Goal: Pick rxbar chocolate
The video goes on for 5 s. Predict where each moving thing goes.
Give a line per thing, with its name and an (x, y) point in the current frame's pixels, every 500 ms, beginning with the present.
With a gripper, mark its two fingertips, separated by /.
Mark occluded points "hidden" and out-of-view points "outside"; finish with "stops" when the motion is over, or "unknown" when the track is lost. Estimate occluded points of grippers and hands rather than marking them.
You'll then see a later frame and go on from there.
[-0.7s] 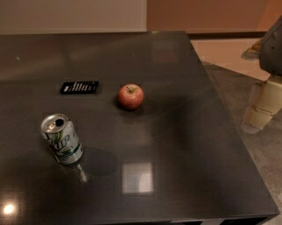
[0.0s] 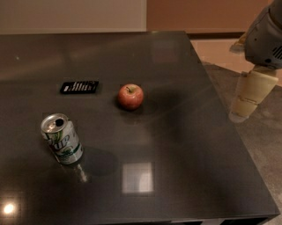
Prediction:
robot gripper: (237, 120)/(232, 49) (215, 110)/(213, 46) (194, 101)/(194, 43) (173, 93)/(175, 41) (153, 87)/(158, 41) (139, 90)/(144, 47) (123, 92)/(129, 50) (113, 94)/(119, 51) (110, 92)/(117, 51) (106, 90)/(113, 51) (100, 91)/(106, 52)

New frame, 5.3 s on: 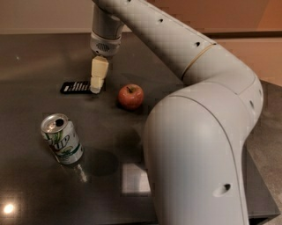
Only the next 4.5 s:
black chocolate RXBAR: (79, 87) (79, 87) (79, 87) (79, 87) (79, 87) (78, 88) (78, 89) (80, 83) (80, 77) (79, 71)
robot gripper: (95, 91)/(101, 54) (88, 95)/(94, 58) (84, 95)/(90, 65) (81, 94)/(86, 73) (80, 92)/(82, 83) (80, 91)/(81, 84) (79, 83)/(80, 81) (79, 76)/(80, 75) (80, 71)/(80, 69) (78, 65)/(79, 63)

